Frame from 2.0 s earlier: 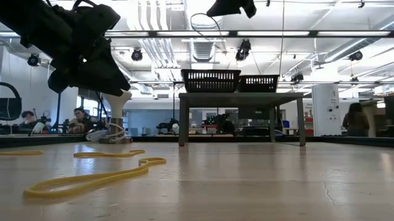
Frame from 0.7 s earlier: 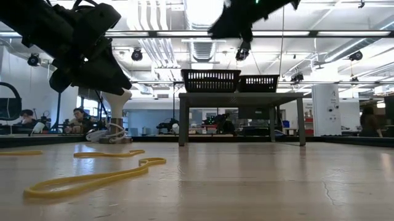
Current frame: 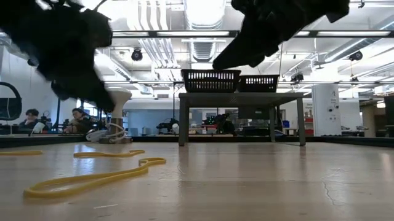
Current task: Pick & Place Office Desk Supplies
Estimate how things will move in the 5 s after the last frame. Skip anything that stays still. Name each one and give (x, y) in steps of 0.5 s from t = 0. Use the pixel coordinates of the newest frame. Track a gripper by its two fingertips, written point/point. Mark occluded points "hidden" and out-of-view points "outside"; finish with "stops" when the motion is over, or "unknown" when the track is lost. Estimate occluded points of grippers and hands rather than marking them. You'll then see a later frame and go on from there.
yellow rubber band: (109, 154) (109, 154) (112, 152) (144, 105) (203, 35) (223, 45) (212, 73) hidden hidden hidden hidden
robot's left gripper: (113, 110)/(114, 105) (119, 150)/(116, 152) (118, 163)/(118, 164) (145, 100)/(145, 99) (224, 6)/(224, 6) (219, 43)/(219, 43) (210, 62)/(211, 63) (212, 31)/(212, 29) (190, 30)/(186, 22) outside outside
robot's right gripper: (215, 63)/(214, 66) (241, 24)/(240, 28) outside outside outside outside/(300, 1) outside/(299, 0) (295, 0)/(293, 4) (296, 6)/(294, 11) outside/(292, 2) (289, 2)/(288, 6)

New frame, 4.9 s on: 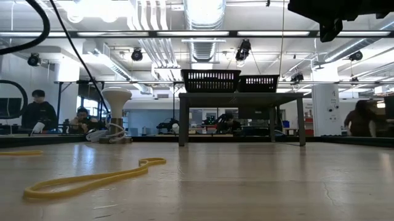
robot's left gripper: outside outside outside (41, 157)/(32, 159) (112, 113)/(111, 113) (225, 25)/(225, 25) (204, 66)/(205, 66) (196, 67)/(200, 66) (207, 32)/(210, 27) (187, 33)/(192, 27) (94, 74)/(95, 64)
robot's right gripper: (289, 2)/(287, 6) (289, 2)/(288, 6) (289, 2)/(287, 7) (289, 2)/(287, 7) (289, 2)/(288, 7) (289, 3)/(287, 7) (288, 3)/(287, 8) (288, 4)/(287, 8) (288, 4)/(287, 9) (282, 24)/(281, 28) (262, 60)/(262, 64)

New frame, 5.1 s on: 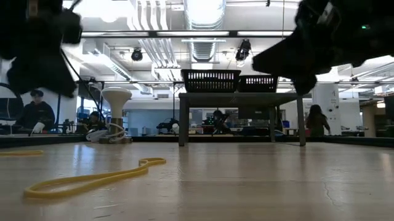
yellow rubber band: (18, 153) (18, 153) (17, 150) (18, 149) (47, 135) (169, 52) (199, 53) (223, 53) hidden hidden hidden
robot's left gripper: (76, 94)/(77, 85) (36, 136)/(42, 133) (12, 154)/(14, 154) (17, 154)/(16, 155) (72, 120)/(72, 120) (170, 28)/(170, 28) (227, 22)/(227, 22) (218, 32)/(218, 32) (211, 58)/(211, 58) (204, 57)/(209, 54) (186, 19)/(190, 12)
robot's right gripper: (253, 63)/(253, 67) (204, 61)/(204, 66) (204, 65)/(203, 71) (204, 63)/(203, 68) (216, 34)/(216, 40) (264, 5)/(263, 10) (278, 37)/(277, 41) (275, 39)/(275, 42) (275, 38)/(275, 42) (275, 38)/(275, 42) (254, 16)/(252, 22)

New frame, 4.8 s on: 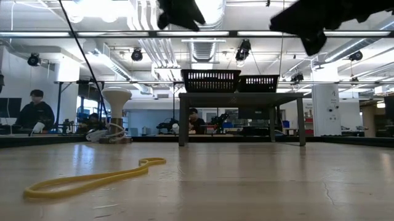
yellow rubber band: (95, 179) (95, 179) (95, 179) (95, 179) (151, 147) (233, 62) (225, 25) (211, 63) (203, 71) stops
robot's left gripper: (199, 33)/(204, 27) (145, 11)/(149, 2) (114, 26)/(119, 17) (115, 31)/(120, 21) (115, 31)/(120, 20) (117, 30)/(121, 20) (123, 26)/(128, 17) (125, 26)/(129, 17) (125, 25)/(130, 15) (129, 27)/(134, 18) (193, 46)/(197, 41)
robot's right gripper: (271, 25)/(271, 30) (211, 22)/(205, 31) (168, 112)/(146, 114) (162, 156)/(139, 156) (191, 153)/(191, 153) (254, 19)/(254, 19) (217, 18)/(217, 18) (213, 61)/(213, 61) (246, 15)/(246, 19) outside (322, 3)/(321, 4)

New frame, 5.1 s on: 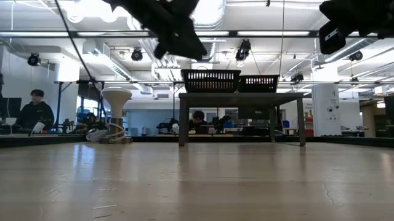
robot's left gripper: (201, 57)/(206, 53) (203, 62)/(208, 61) (204, 66)/(207, 63) (204, 67)/(204, 67) (203, 65)/(203, 65) (204, 67)/(204, 67) (200, 72)/(200, 72) (201, 73)/(201, 73) (204, 59)/(204, 59) (193, 75)/(193, 75) (200, 64)/(200, 64)
robot's right gripper: (321, 6)/(321, 7) (321, 6)/(320, 7) (321, 6)/(320, 7) (321, 8)/(320, 9) (321, 8)/(320, 9) (320, 10)/(320, 11) stops

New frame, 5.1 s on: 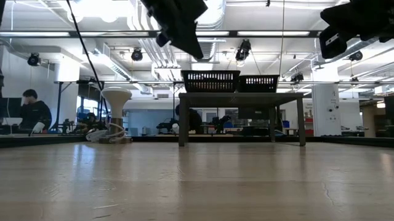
robot's left gripper: (201, 58)/(201, 58) (207, 47)/(207, 47) (198, 29)/(198, 29) (141, 8)/(141, 8) (116, 47)/(116, 46) (104, 31)/(104, 31) (91, 48)/(90, 47) stops
robot's right gripper: (322, 14)/(321, 15) (336, 17)/(335, 18) (329, 39)/(328, 39) (328, 43)/(327, 43) (328, 43)/(327, 43) (327, 43)/(327, 43) (328, 43)/(327, 43) (328, 44)/(327, 44) (328, 44)/(327, 44) (317, 51)/(316, 51) (312, 54)/(312, 54)

